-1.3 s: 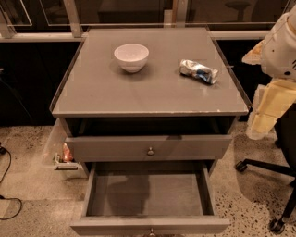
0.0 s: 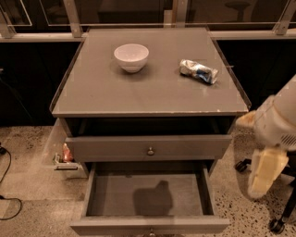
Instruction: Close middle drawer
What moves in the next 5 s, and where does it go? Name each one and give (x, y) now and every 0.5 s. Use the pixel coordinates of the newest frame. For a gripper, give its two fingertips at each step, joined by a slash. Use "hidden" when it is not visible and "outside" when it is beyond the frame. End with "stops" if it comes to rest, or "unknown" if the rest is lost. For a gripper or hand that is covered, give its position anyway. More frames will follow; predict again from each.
robot gripper: (237, 122)/(254, 194) (229, 164)/(249, 227) (219, 204)/(233, 235) (221, 213)/(227, 227) (220, 226)/(224, 231) (218, 235)/(221, 235) (215, 233)/(217, 235) (213, 232)/(215, 235) (203, 228)/(204, 234) (197, 226)/(197, 231) (192, 227)/(193, 232)

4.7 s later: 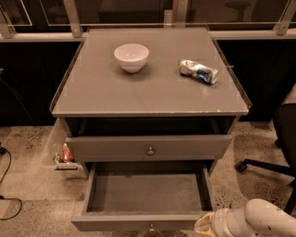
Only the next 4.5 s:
gray wooden drawer with knob: (150, 197) (150, 197) (150, 196) (150, 196) (150, 188) (149, 177) (149, 173) stops
robot gripper: (195, 225)/(195, 231) (192, 227)/(193, 232) (192, 227)/(193, 232) (193, 225)/(194, 235) (193, 206)/(192, 234) (186, 188)/(185, 221) (181, 189)/(181, 203) (181, 191)/(181, 195) (180, 190)/(181, 194) (181, 188)/(180, 201)

